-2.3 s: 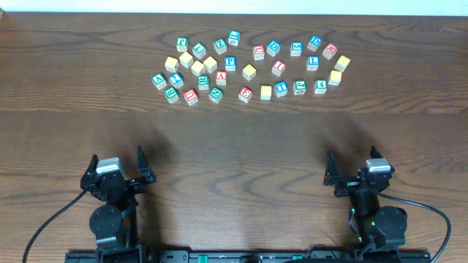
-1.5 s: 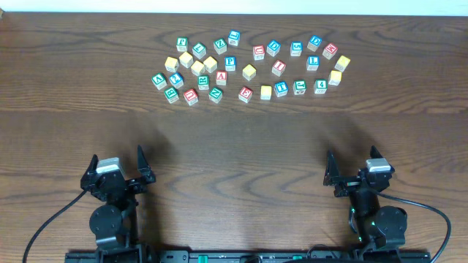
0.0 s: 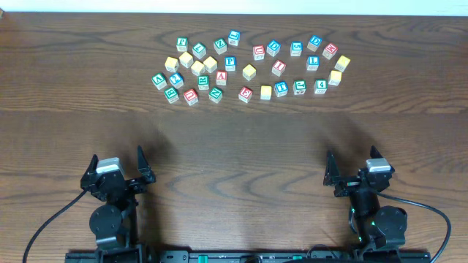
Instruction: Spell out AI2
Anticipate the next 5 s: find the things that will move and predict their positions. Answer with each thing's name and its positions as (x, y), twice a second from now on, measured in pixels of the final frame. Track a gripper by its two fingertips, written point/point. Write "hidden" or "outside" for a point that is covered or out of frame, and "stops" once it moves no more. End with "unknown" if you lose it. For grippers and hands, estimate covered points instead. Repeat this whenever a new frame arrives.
robot's left gripper: (97, 156)/(138, 147) (97, 156)/(138, 147) (97, 156)/(138, 147) (97, 156)/(138, 147) (97, 156)/(138, 147) (97, 156)/(138, 147) (97, 155)/(138, 147) (95, 156)/(136, 147) (87, 145)/(130, 136) (83, 122)/(127, 114) (89, 103)/(132, 99)
robot's right gripper: (330, 151)/(369, 147) (330, 151)/(369, 147) (330, 151)/(369, 147) (330, 151)/(369, 147) (330, 151)/(369, 147) (330, 151)/(369, 147) (331, 149)/(371, 145) (332, 147)/(373, 142) (336, 135)/(379, 129) (336, 101)/(380, 95) (333, 85)/(376, 78)

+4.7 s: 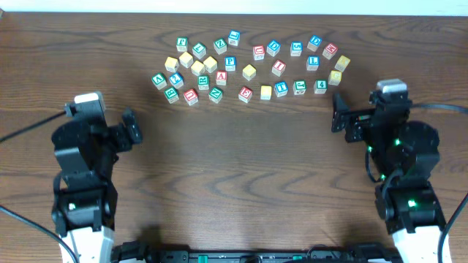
robot's left gripper: (84, 113)/(128, 107) (90, 99)/(132, 94) (84, 76)/(128, 72) (94, 59)/(135, 55) (116, 61)/(155, 59) (118, 64)/(157, 61) (139, 58)/(175, 54) (176, 61)/(206, 57) (206, 56)/(229, 55) (213, 71)/(231, 70) (211, 74)/(229, 74)
robot's right gripper: (334, 92)/(378, 86) (334, 77)/(378, 69) (323, 45)/(366, 33) (305, 37)/(340, 28) (299, 52)/(331, 47) (298, 52)/(329, 47) (309, 54)/(343, 54) (313, 54)/(347, 57) (314, 59)/(349, 63) stops

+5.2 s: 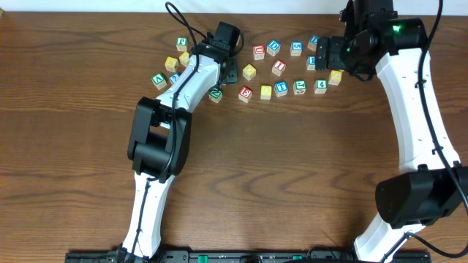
robot's left gripper: (213, 74)/(227, 73) (214, 73)/(226, 73) (214, 74)/(226, 74) (216, 76)/(223, 76) (213, 66)/(222, 66) (224, 91)/(233, 91) (230, 122)/(238, 122) (231, 128)/(239, 128) (230, 132)/(238, 132) stops

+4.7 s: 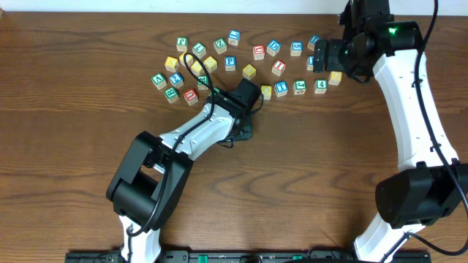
robot's left gripper: (229, 132)/(241, 132) (229, 132)/(240, 132) (231, 133)/(240, 133) (230, 133)/(241, 133) (230, 132)/(241, 133) (230, 132)/(241, 134) (225, 131)/(246, 135) (212, 107)/(235, 108) (122, 93)/(153, 79) (111, 96)/(143, 80) (112, 97)/(144, 81)
robot's right gripper: (315, 62)/(352, 65) (315, 62)/(352, 65) (315, 62)/(352, 65) (315, 62)/(352, 65) (315, 62)/(352, 65) (315, 62)/(352, 65) (315, 61)/(352, 64) (313, 60)/(349, 63) (301, 56)/(333, 60) (288, 19)/(320, 23) (264, 35)/(290, 41)

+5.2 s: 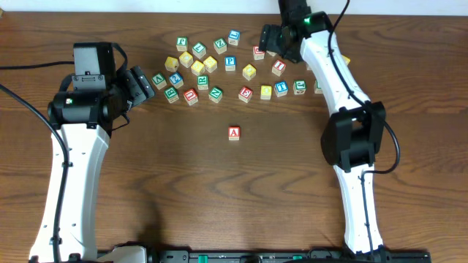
red letter I block: (279, 68) (279, 68) (279, 68) (279, 68) (279, 69) hidden hidden (280, 71) (283, 73) (288, 75) (271, 110)
robot's right gripper: (264, 44)/(289, 51) (270, 49)/(295, 59) (271, 55)/(293, 65) (276, 64)/(288, 69) (277, 66)/(286, 68) (278, 72)/(288, 72) (276, 70)/(289, 69) (277, 69)/(286, 68) (279, 69)/(285, 68) (284, 64)/(290, 64) (267, 109)/(273, 108)

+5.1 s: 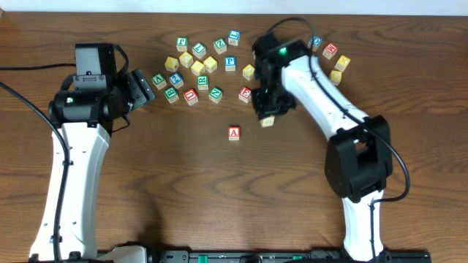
red letter I block: (267, 119) (257, 128) (252, 133) stops
robot's left gripper: (113, 100)/(145, 85) (113, 100)/(145, 85) (113, 100)/(145, 85) (113, 100)/(145, 85) (113, 100)/(145, 85) (113, 100)/(145, 85) (113, 100)/(145, 85) (110, 95)/(142, 80) (110, 96)/(142, 81) (113, 94)/(144, 79) (151, 68)/(178, 60)
robot's right gripper: (262, 117)/(268, 116) (249, 133)/(255, 132) (248, 132)/(254, 131) (248, 131)/(254, 131) (248, 132)/(255, 132) (248, 136)/(259, 135) (242, 122)/(259, 119) (240, 64)/(263, 61) (234, 53)/(258, 49) (233, 53)/(257, 49) (250, 55)/(276, 52)

